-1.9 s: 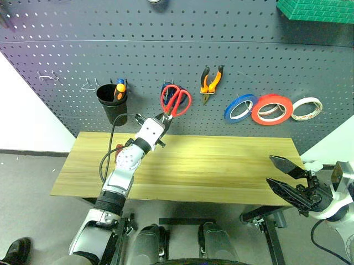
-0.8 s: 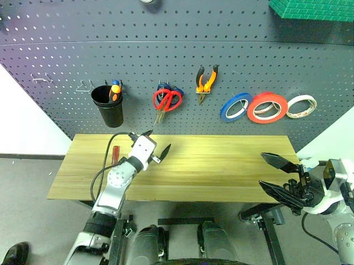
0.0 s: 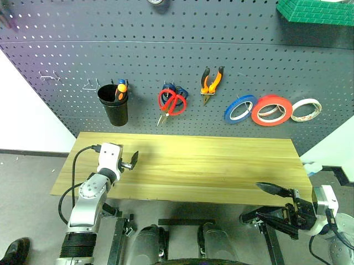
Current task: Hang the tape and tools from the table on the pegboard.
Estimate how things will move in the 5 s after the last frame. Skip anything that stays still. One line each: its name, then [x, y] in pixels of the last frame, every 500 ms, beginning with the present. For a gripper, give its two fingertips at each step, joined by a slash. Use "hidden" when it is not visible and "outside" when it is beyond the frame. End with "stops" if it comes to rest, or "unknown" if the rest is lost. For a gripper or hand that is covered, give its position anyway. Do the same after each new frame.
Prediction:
red-handled scissors: [170, 105] [174, 100] [175, 94] [175, 89] [173, 88] [170, 88] [168, 90] [172, 97] [169, 104] [164, 109] [168, 111]
red-handled screwdriver: [118, 157] [118, 155] [117, 152] [115, 149] [115, 148] [117, 154] [117, 149] [120, 134] [118, 108] [109, 76] [105, 64]
left gripper: [115, 147]/[138, 151] [99, 146]/[125, 148] [95, 143]/[121, 144] [100, 143]/[124, 145] [110, 145]/[120, 146] [115, 151]/[120, 152] [115, 145]/[121, 148] [118, 130]/[126, 134] [116, 102]/[125, 108] [106, 70]/[116, 78] [102, 59]/[112, 65]
right gripper: [256, 184]/[256, 213] [266, 198]/[267, 228] [273, 211]/[276, 244] [281, 223]/[287, 259] [285, 230]/[292, 264] [284, 227]/[290, 264] [290, 215]/[293, 255] [307, 193]/[310, 231] [293, 165]/[294, 196] [253, 144]/[248, 167] [248, 144]/[242, 165]

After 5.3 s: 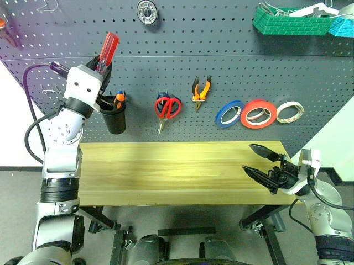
red-handled scissors: [166, 111] [166, 111] [163, 112] [163, 109] [163, 105] [164, 103] [168, 103] [167, 102] [168, 103] [164, 104] [163, 108]
red-handled screwdriver: [104, 60] [108, 58] [111, 47] [110, 56] [106, 65] [104, 77] [107, 88] [108, 87] [110, 89] [105, 91] [107, 94]
left gripper: [101, 55]/[112, 61] [105, 53]/[115, 60] [108, 40]/[119, 47] [106, 50]/[117, 56] [101, 60]/[112, 64] [98, 70]/[110, 73] [85, 68]/[114, 72] [84, 43]/[118, 52] [102, 30]/[134, 46] [161, 93]/[178, 111] [158, 143]/[172, 155]
right gripper: [249, 145]/[242, 166] [250, 145]/[243, 166] [252, 147]/[245, 168] [257, 152]/[251, 174] [264, 157]/[258, 180] [267, 161]/[263, 184] [269, 162]/[265, 185] [269, 156]/[265, 179] [266, 147]/[261, 169] [257, 143]/[252, 164] [255, 145]/[248, 166]

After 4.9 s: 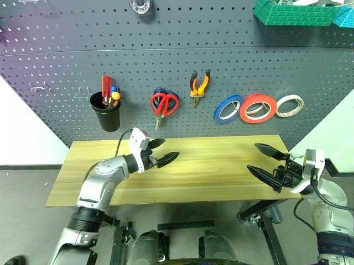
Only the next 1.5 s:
left gripper: [165, 140]/[180, 152] [135, 152]/[148, 163] [124, 153]/[139, 164] [124, 152]/[139, 163]
right gripper: [254, 144]/[247, 165] [259, 149]/[250, 170] [259, 152]/[251, 171] [256, 151]/[248, 172]

